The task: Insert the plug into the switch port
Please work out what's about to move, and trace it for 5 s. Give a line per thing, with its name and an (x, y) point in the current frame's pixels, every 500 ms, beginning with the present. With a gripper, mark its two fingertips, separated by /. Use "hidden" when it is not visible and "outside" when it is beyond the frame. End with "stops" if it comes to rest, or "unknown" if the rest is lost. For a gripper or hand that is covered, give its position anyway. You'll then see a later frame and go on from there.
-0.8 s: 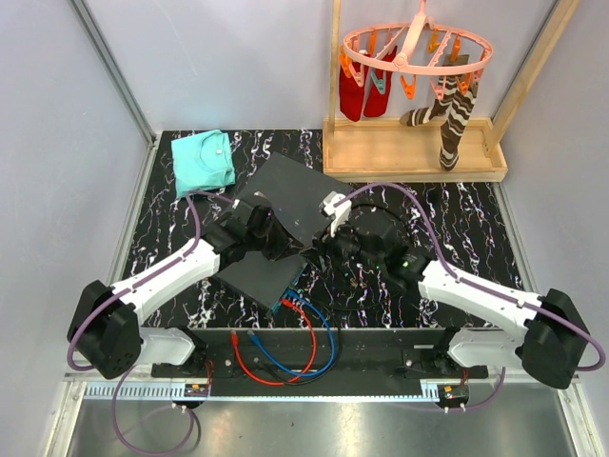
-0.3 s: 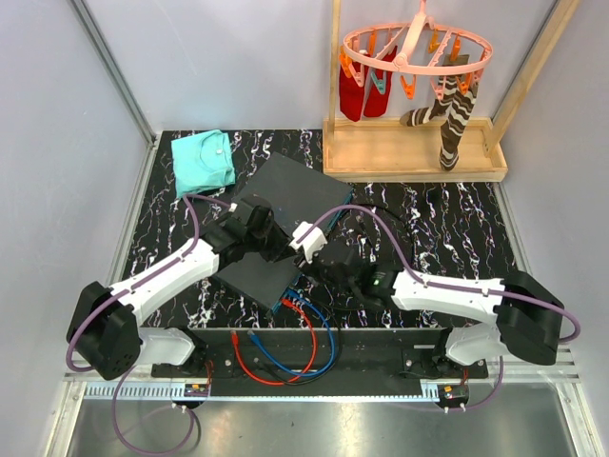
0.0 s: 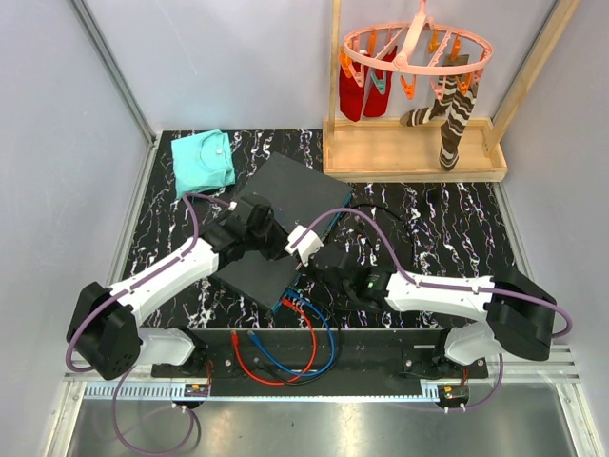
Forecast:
black cable plug: (295, 256) (297, 261) (303, 293) (299, 281) (296, 273) (295, 272) (291, 269) (287, 270) stops
left gripper: (296, 251)/(292, 257) (289, 225)/(278, 233) (243, 214)/(233, 223) (274, 240)/(260, 250) (295, 258)/(282, 268) (296, 262)/(290, 268) (292, 262)/(288, 267) (287, 265)/(284, 269) (285, 265)/(281, 271) (284, 264)/(279, 272) (280, 259)/(273, 268)
right gripper: (297, 268)/(303, 262) (297, 269)/(303, 263) (302, 298)/(306, 291) (298, 287)/(302, 280) (296, 280)/(300, 272) (296, 280)/(300, 272) (295, 274)/(298, 267) (289, 273)/(292, 264) (287, 275)/(289, 265) (286, 276)/(288, 267) (285, 279)/(287, 270)

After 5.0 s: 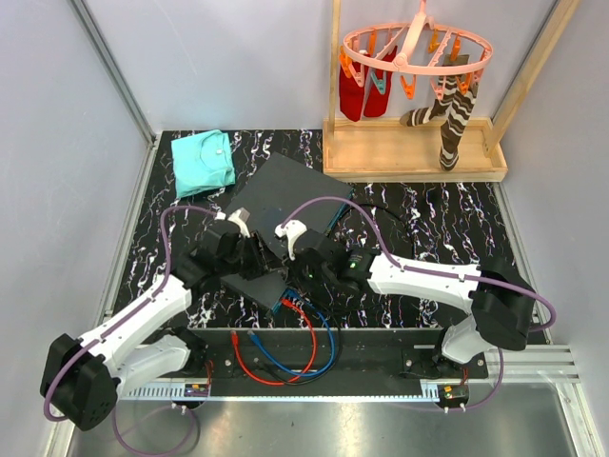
black cable plug: (283, 270) (289, 286) hidden hidden hidden hidden hidden hidden hidden hidden (287, 296)
left gripper: (284, 264)/(277, 272) (247, 218)/(234, 228) (243, 225)/(221, 234) stops
right gripper: (285, 278)/(286, 268) (285, 291)/(290, 285) (283, 295)/(288, 288) (282, 295)/(288, 288) (280, 298)/(286, 292) (279, 300)/(285, 293) (279, 301)/(285, 294) (277, 304)/(283, 297) (276, 305)/(283, 299) (276, 304)/(283, 297) (272, 284)/(282, 276)

